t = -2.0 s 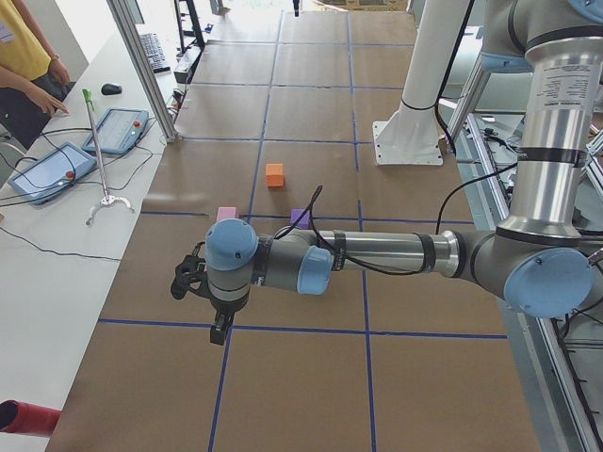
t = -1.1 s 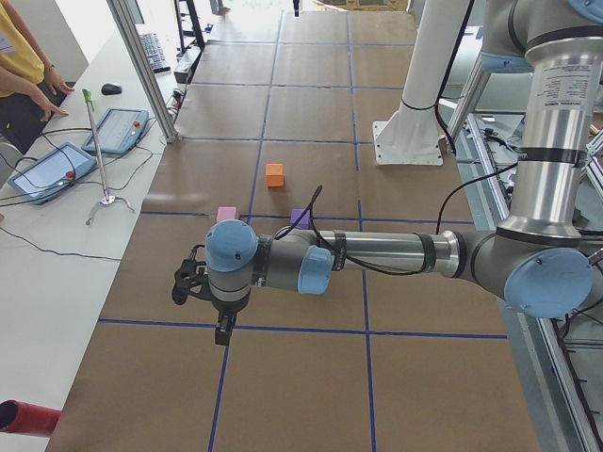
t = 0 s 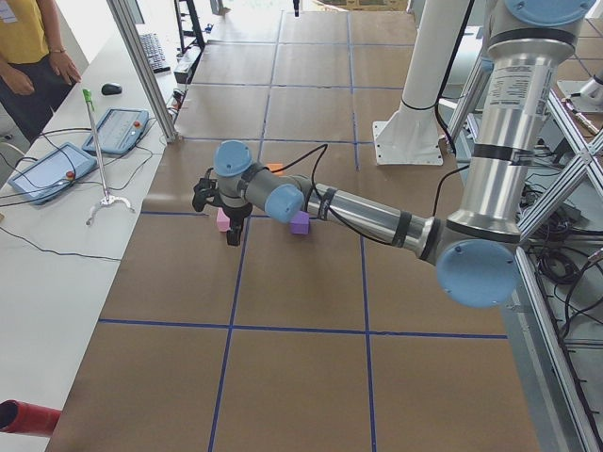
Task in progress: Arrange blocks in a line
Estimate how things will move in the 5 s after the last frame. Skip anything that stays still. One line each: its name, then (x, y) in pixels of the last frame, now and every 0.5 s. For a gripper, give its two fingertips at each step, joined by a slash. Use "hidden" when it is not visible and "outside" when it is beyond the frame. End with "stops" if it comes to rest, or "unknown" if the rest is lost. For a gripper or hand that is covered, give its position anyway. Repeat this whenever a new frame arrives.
robot's left gripper: (237, 242)/(244, 215) (247, 194)/(254, 174) (254, 175)/(263, 158) (268, 171)/(272, 154) (272, 177)/(274, 159) (276, 182)/(278, 166) stops

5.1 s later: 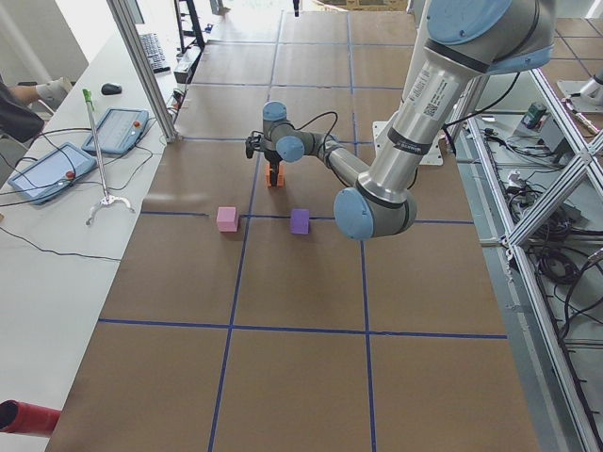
orange cube: (274, 175) (271, 172) (265, 181) (258, 192) (255, 202) (263, 211) (267, 218) stops
robot's left gripper: (274, 186)/(275, 169) (271, 182)/(272, 172) (249, 169)/(249, 158) (249, 200)/(250, 188) (255, 212)/(256, 200) (267, 222)/(268, 210) (267, 225)/(268, 213) stops

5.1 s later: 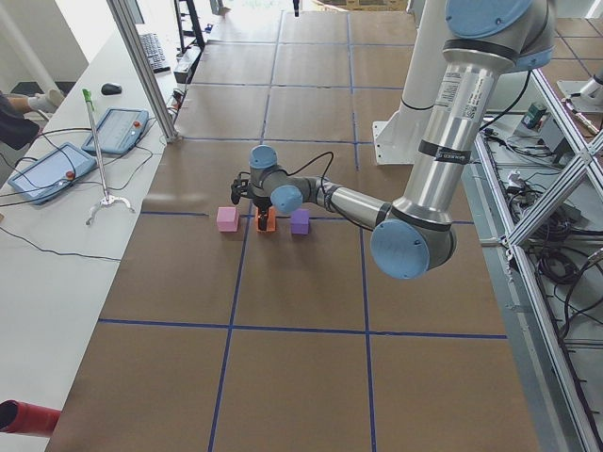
robot's left gripper: (264, 229)/(266, 214) (262, 229)/(265, 209) (253, 217)/(256, 195) (245, 214)/(247, 191) (229, 267)/(238, 240) (231, 330)/(242, 297) (246, 339)/(254, 304) stops

